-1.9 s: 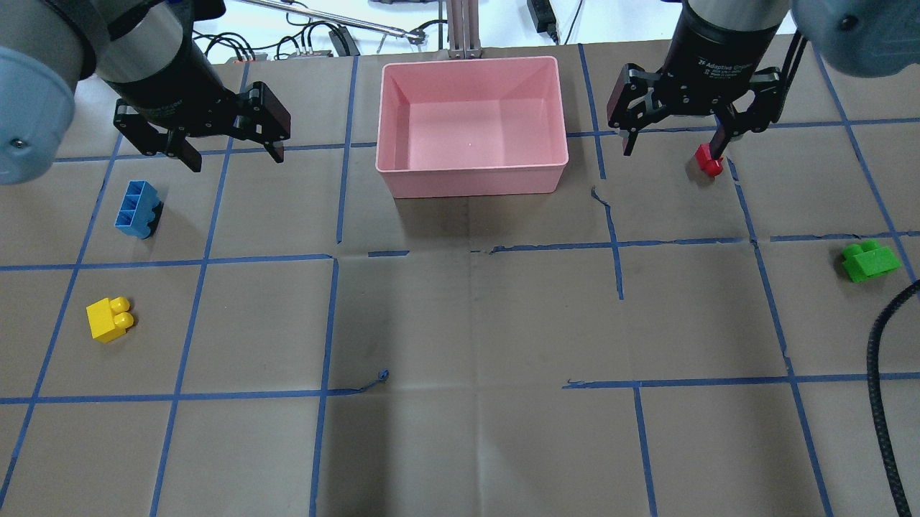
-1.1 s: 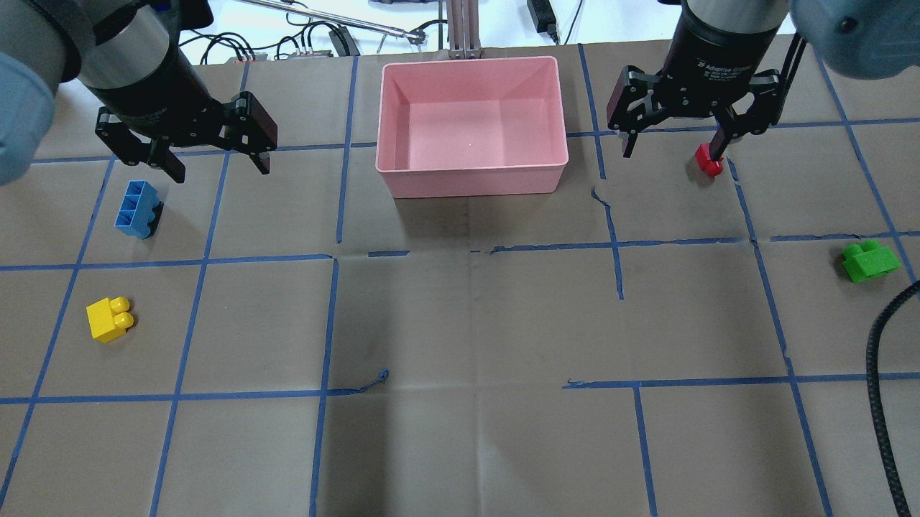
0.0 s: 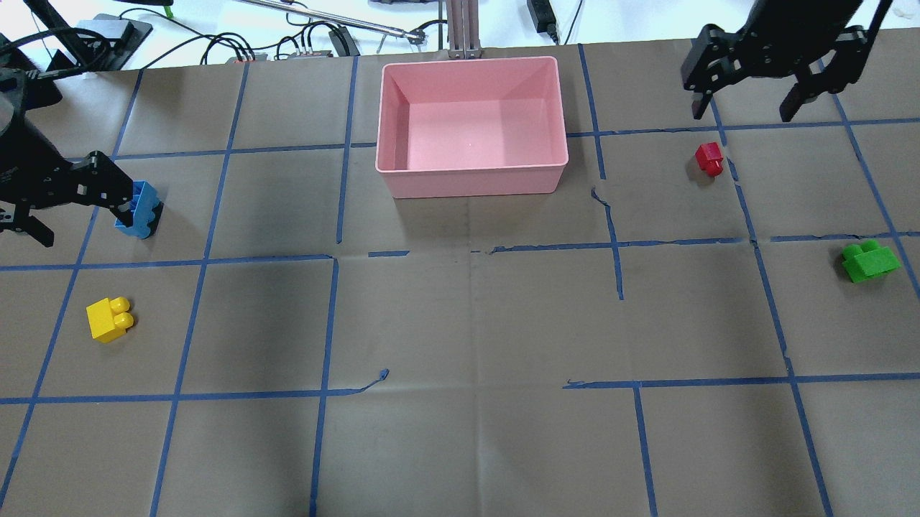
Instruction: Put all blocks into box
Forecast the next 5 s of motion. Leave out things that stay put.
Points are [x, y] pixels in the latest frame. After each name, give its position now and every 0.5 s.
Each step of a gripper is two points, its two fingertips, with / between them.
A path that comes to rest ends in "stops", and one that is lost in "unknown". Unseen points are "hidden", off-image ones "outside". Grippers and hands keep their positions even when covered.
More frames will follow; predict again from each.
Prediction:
yellow block: [111, 319] [111, 319] [111, 319] [111, 319] [111, 319] [110, 318] [105, 309] [101, 300] [164, 222] [272, 141] [351, 129]
green block: [868, 260] [868, 260] [868, 260] [868, 260] [868, 260] [868, 260] [870, 260] [871, 260] [898, 222] [890, 154] [813, 133]
robot's left gripper: [56, 242]/[129, 223] [39, 284]/[104, 267] [39, 308]/[97, 288] [65, 318]/[115, 299] [81, 322]/[130, 305] [83, 330]/[130, 315] [91, 328]/[124, 319] [92, 306]/[125, 299] [152, 228]/[186, 225] [261, 139]/[294, 143] [368, 120]/[397, 128]
robot's right gripper: [699, 115]/[780, 118] [810, 106]/[886, 101] [915, 129]/outside outside [868, 236]/[919, 224] [842, 256]/[888, 245] [838, 260]/[883, 250] [844, 259]/[877, 251] [868, 222]/[905, 215] [859, 152]/[902, 146] [778, 121]/[823, 119]

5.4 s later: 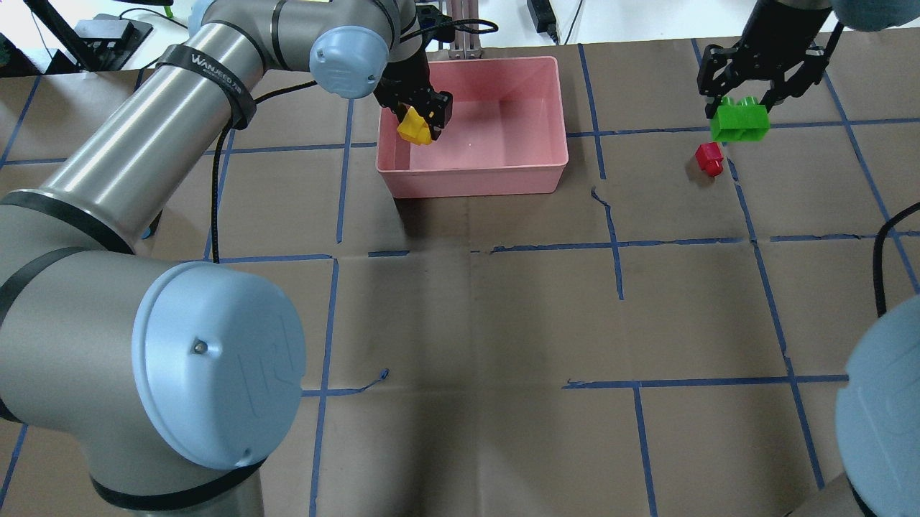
yellow block: [415, 126] [428, 162] stops
green block: [740, 121] [710, 121] [627, 109] [540, 100] [518, 135] [529, 124] stops
blue block: [138, 210] [138, 210] [138, 210] [138, 210] [138, 210] [137, 209] [132, 196] [126, 184] [155, 161] [270, 113] [386, 92]
robot's left gripper: [405, 124]/[432, 134] [369, 122]/[412, 140] [281, 124]/[328, 140] [138, 142]/[195, 151] [79, 161]/[134, 165] [100, 182]/[147, 186] [108, 209]/[148, 211] [121, 207]/[137, 207] [144, 163]/[162, 163] [268, 116]/[287, 108] [391, 94]/[407, 82]
robot's right gripper: [710, 116]/[755, 118] [680, 116]/[725, 118] [603, 103]/[646, 107] [517, 89]/[554, 97] [489, 96]/[533, 107] [506, 81]/[556, 92] [594, 74]/[646, 76] [669, 102]/[720, 96] [685, 146]/[732, 138] [689, 164]/[727, 158] [700, 163]/[717, 159]

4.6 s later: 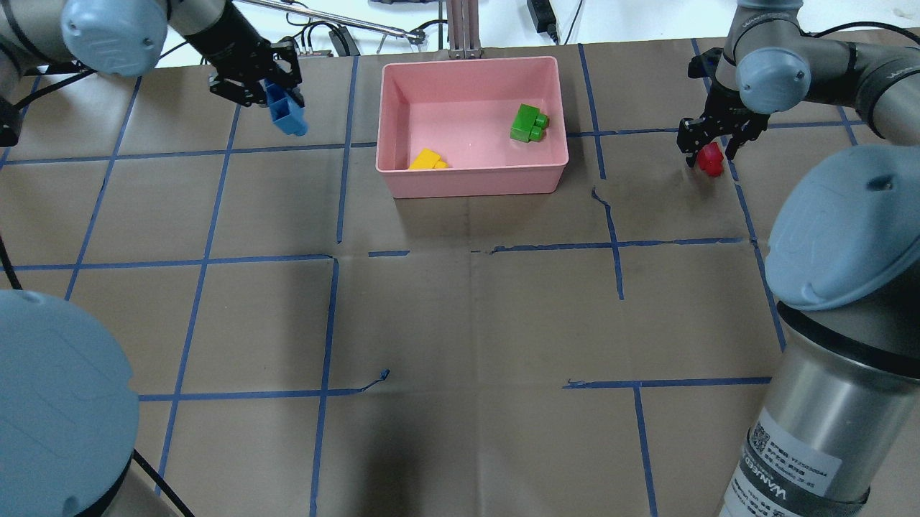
blue block: [283, 108] [400, 90] [466, 116] stops
red block: [709, 159] [713, 155] [730, 111] [700, 76] [593, 76] [532, 102] [536, 99] [528, 129] [522, 151] stops
robot's left gripper: [287, 110]/[305, 102] [399, 94]/[415, 82] [418, 102]/[441, 83] [356, 107]/[404, 79] [258, 116]/[323, 104] [206, 139]/[279, 132] [211, 148]/[283, 142] stops
robot's right gripper: [690, 164]/[727, 158] [700, 161]/[718, 157] [715, 118]/[734, 115] [688, 81]/[709, 80] [574, 84]/[595, 84] [516, 106]/[540, 110] [494, 95]/[543, 108] [482, 113]/[531, 122] [474, 115]/[522, 110] [522, 89]/[575, 83] [607, 88]/[674, 82]

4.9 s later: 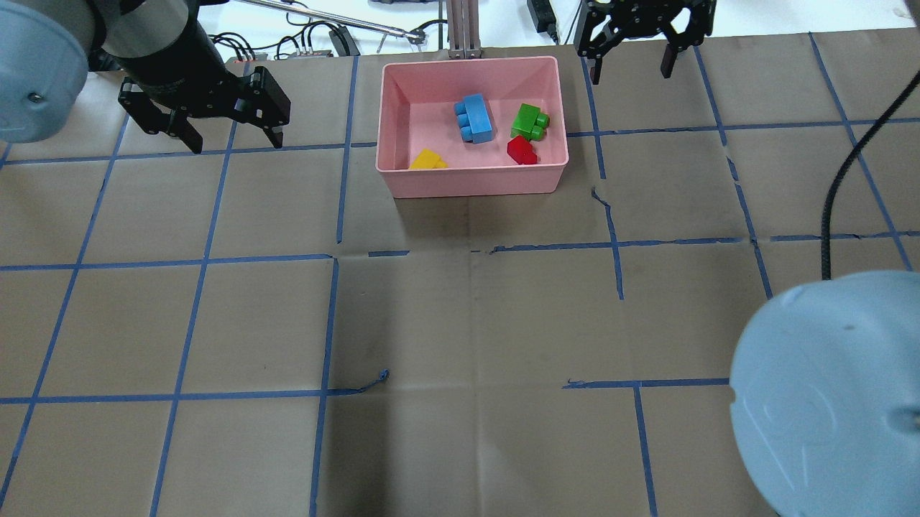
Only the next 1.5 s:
robot's right gripper: [595, 85]/[661, 80] [632, 130]/[709, 125] [630, 149]/[707, 147] [627, 146]/[704, 145]

